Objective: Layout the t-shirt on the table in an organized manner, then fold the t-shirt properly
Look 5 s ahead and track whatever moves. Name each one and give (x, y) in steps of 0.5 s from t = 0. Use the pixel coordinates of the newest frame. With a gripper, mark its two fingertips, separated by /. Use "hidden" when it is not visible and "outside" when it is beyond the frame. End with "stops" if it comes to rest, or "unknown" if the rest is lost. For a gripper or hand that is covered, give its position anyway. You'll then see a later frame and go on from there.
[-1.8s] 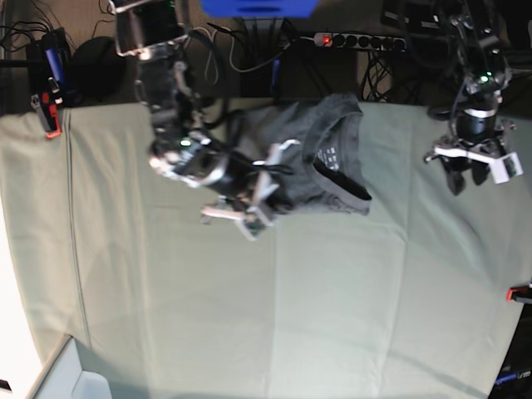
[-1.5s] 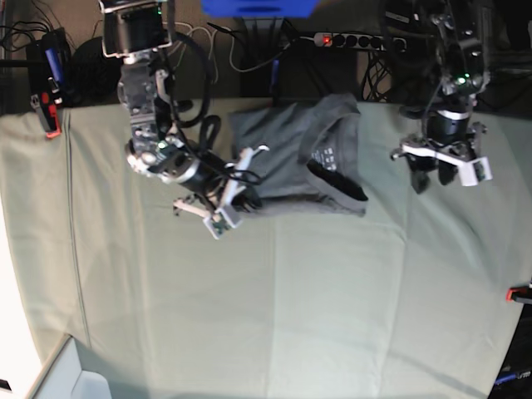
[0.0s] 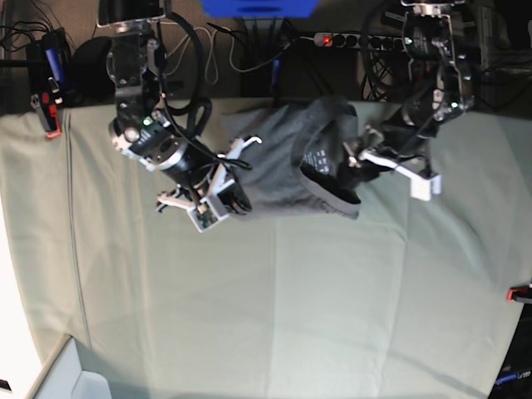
grey t-shirt: (293, 160) (294, 160) (294, 160) (294, 160) (291, 163) (267, 175) (242, 188) (228, 198) (227, 203) (230, 206) (232, 207)
robot's left gripper: (378, 168)/(348, 181) (365, 164)/(337, 177) (348, 170)/(330, 177) (348, 174)/(330, 181) (336, 182)/(331, 184) (303, 212)/(298, 211) (245, 246)/(239, 243) (229, 246)/(223, 241) (231, 257)/(219, 247) (223, 296)/(197, 274) (387, 289)/(354, 284)
robot's right gripper: (247, 207)/(246, 208) (247, 207)/(245, 208) (247, 207)/(245, 208) (247, 207)/(245, 208) (236, 208)/(234, 209) (148, 202)/(146, 203) (103, 170)/(102, 170) (98, 164)/(96, 164) (98, 164)/(96, 164) (104, 165)/(102, 165) (144, 243)/(143, 243)

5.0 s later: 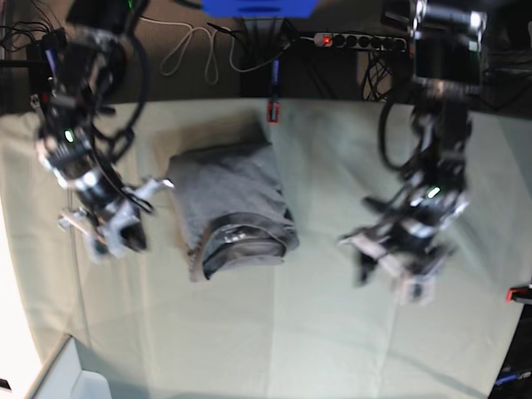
robot's left gripper: (387, 289)/(354, 284) (495, 207)/(467, 215) (498, 193)/(470, 201) (491, 194)/(463, 203) (481, 192)/(453, 201) (479, 193)/(451, 202) (479, 190)/(451, 199) (478, 189)/(450, 198) (413, 220)/(382, 223) (338, 234)/(309, 238) (316, 234)/(288, 239)
robot's right gripper: (144, 243)/(143, 243) (229, 251)/(227, 252) (219, 259)/(218, 259) (188, 268)/(187, 268) (180, 273)/(178, 273) (194, 206)/(192, 207) (190, 176)/(189, 177) (196, 191)/(195, 191) (254, 163)/(252, 164) (225, 174)/(223, 175) (209, 173)/(207, 174)

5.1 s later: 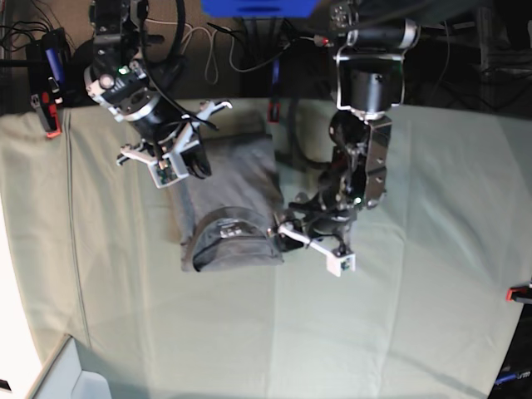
robot's left gripper: (310, 236)/(284, 243) (287, 247)/(282, 249) (280, 272)/(278, 273) (277, 269)/(275, 269) (279, 272)/(277, 273) (279, 272)/(277, 273) (293, 267)/(268, 274) (345, 238)/(309, 247) (479, 130)/(456, 146) (446, 29)/(446, 29) (380, 1)/(380, 1)
robot's right gripper: (209, 172)/(207, 172) (209, 169)/(207, 170) (209, 170)/(207, 171) (211, 170)/(209, 170) (259, 162)/(258, 164) (259, 148)/(258, 149) (260, 147)/(258, 148) (244, 132)/(243, 133) (205, 67)/(203, 68) (219, 21)/(218, 22) (196, 14)/(195, 15)

